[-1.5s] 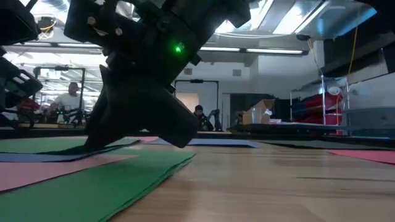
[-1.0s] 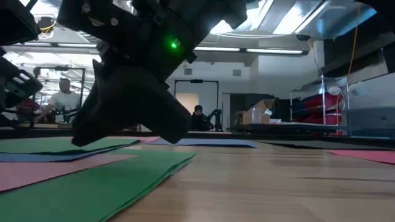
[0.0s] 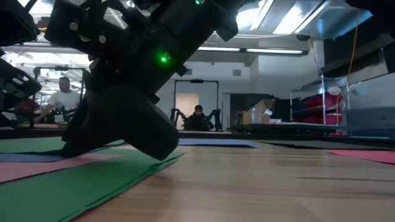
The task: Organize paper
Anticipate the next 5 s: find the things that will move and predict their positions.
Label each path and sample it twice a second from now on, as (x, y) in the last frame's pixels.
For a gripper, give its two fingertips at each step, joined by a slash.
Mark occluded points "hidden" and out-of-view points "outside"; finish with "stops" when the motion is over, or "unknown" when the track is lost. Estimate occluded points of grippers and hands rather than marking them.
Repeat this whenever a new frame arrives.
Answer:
blue paper sheet: (36, 152) (39, 152) (42, 151) (49, 154) hidden (46, 151) (52, 146) (58, 138) (61, 132) (60, 130) (59, 127)
green paper sheet: (42, 145) (44, 144) (46, 144) (54, 146) hidden (49, 144) (59, 135) (66, 122) (68, 114) (68, 111) (68, 109)
pink paper sheet: (30, 165) (35, 168) (41, 171) (49, 175) hidden (56, 162) (59, 160) (56, 161) (50, 164) (55, 164) (60, 165)
green paper sheet: (71, 177) (89, 176) (107, 175) (129, 175) (143, 152) (146, 152) (145, 160) (142, 166) (139, 170) (139, 169) (139, 167)
green paper sheet: (49, 191) (56, 195) (62, 199) (78, 196) (53, 160) (49, 156) (58, 167) (62, 181) (61, 197) (57, 194) (54, 192)
red paper sheet: hidden hidden hidden hidden (83, 162) (80, 168) (64, 177) hidden hidden hidden hidden
right gripper: (64, 155)/(63, 139) (70, 154)/(69, 139) (76, 154)/(74, 139) (72, 149)/(70, 133) (93, 148)/(84, 137) (93, 158)/(80, 146) (79, 167)/(67, 151) (79, 166)/(68, 148) (85, 160)/(77, 141) (87, 145)/(81, 127) (90, 130)/(84, 112)

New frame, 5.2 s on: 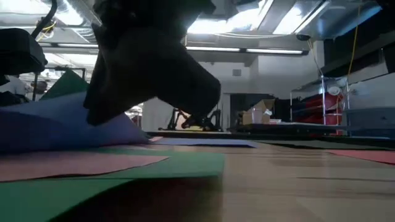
blue paper sheet: (59, 126) (55, 122) (52, 119) (52, 120) (52, 125) (62, 130) (59, 121) (56, 108) hidden (49, 155) (49, 155)
green paper sheet: (68, 108) (68, 110) (68, 112) hidden hidden (77, 125) (77, 125) hidden hidden (56, 147) (56, 147)
pink paper sheet: (62, 165) (62, 165) (62, 165) (62, 165) (62, 165) hidden hidden hidden hidden (57, 168) (52, 171)
green paper sheet: (139, 166) (139, 166) (139, 166) (139, 166) (139, 166) (148, 152) (154, 144) (152, 136) (141, 135) (135, 166) (133, 174)
green paper sheet: (52, 191) (52, 191) (52, 191) (52, 191) (52, 191) (42, 154) (40, 147) hidden hidden (53, 189) (68, 199)
red paper sheet: hidden hidden hidden hidden hidden (85, 164) (77, 156) (64, 148) (63, 149) (93, 184) hidden
right gripper: (91, 124)/(85, 107) (72, 109)/(67, 93) (52, 98)/(49, 81) (33, 99)/(32, 81) (33, 112)/(32, 91) (45, 121)/(45, 104) (37, 101)/(38, 86) (23, 74)/(26, 60) outside (99, 145)/(87, 129) (84, 164)/(78, 140)

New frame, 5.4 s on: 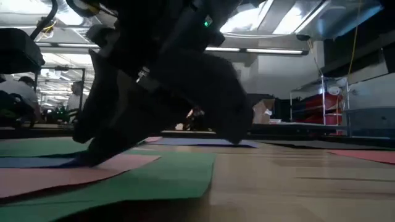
blue paper sheet: (49, 155) (49, 155) (49, 155) (50, 138) (52, 127) (53, 120) (56, 122) (54, 126) (49, 122) (43, 114) (51, 86)
green paper sheet: (56, 147) (56, 147) (56, 147) (64, 121) (62, 113) (62, 111) (62, 115) (60, 133) (56, 139) (52, 133) hidden
pink paper sheet: (52, 171) (52, 172) (49, 179) (52, 178) stops
green paper sheet: (133, 174) (133, 175) (136, 181) (142, 179) (142, 179) (142, 179) (142, 179) (142, 179) (142, 178) (142, 178) (146, 176)
green paper sheet: (68, 199) (68, 200) (93, 210) (102, 211) (102, 211) (102, 211) (102, 211) (102, 211) (103, 210) (104, 210) (109, 207)
right gripper: (77, 165)/(77, 141) (68, 168)/(59, 142) (73, 166)/(65, 141) (80, 149)/(75, 124) (68, 128)/(64, 106) (59, 109)/(56, 90) (43, 103)/(43, 84) (46, 111)/(49, 94) (47, 107)/(51, 94) (36, 94)/(42, 83) outside

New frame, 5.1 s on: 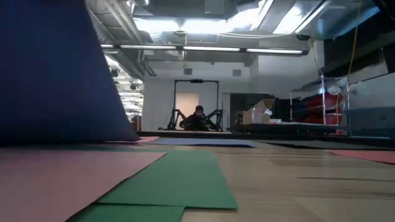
blue paper sheet: (52, 80) (60, 73) (68, 69) (98, 63) (139, 54) (169, 55) (180, 58) (188, 62) (200, 67) (203, 80) (190, 96)
green paper sheet: hidden hidden hidden (39, 120) (44, 141) (46, 147) stops
right gripper: outside outside outside outside outside outside outside outside (201, 12)/(198, 10) (206, 34)/(203, 31) (210, 60)/(207, 59)

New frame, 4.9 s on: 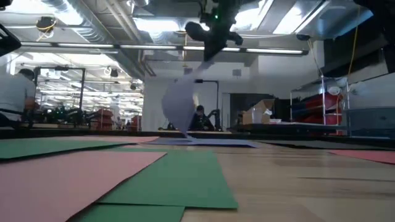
blue paper sheet: (187, 96) (200, 97) (206, 108) (221, 119) (258, 128) (244, 126) (231, 130) (225, 131) (221, 130) (219, 132) (218, 134)
right gripper: (207, 61)/(205, 60) (219, 55)/(217, 54) (237, 78)/(234, 77) (252, 97)/(249, 96) (251, 99)/(248, 97) (236, 96)/(234, 94) (233, 102)/(230, 100) (232, 103)/(229, 102) (229, 104)/(226, 102) (231, 107)/(224, 105) (234, 110)/(223, 108)

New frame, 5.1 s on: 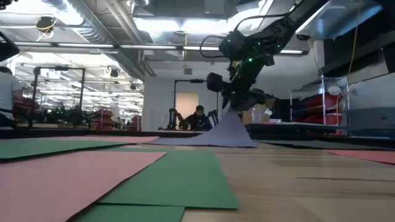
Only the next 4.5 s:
blue paper sheet: (217, 134) (217, 135) (212, 138) (205, 142) stops
left gripper: outside outside outside outside outside outside outside (1, 125)/(6, 125) (22, 124)/(27, 124) (42, 123)/(49, 123)
right gripper: (235, 111)/(223, 109) (236, 111)/(222, 109) (237, 113)/(224, 111) (233, 110)/(221, 108) (214, 95)/(205, 93) (185, 92)/(182, 89) (163, 110)/(161, 107) (142, 128)/(139, 126) (145, 131)/(142, 128) (148, 133)/(145, 130)

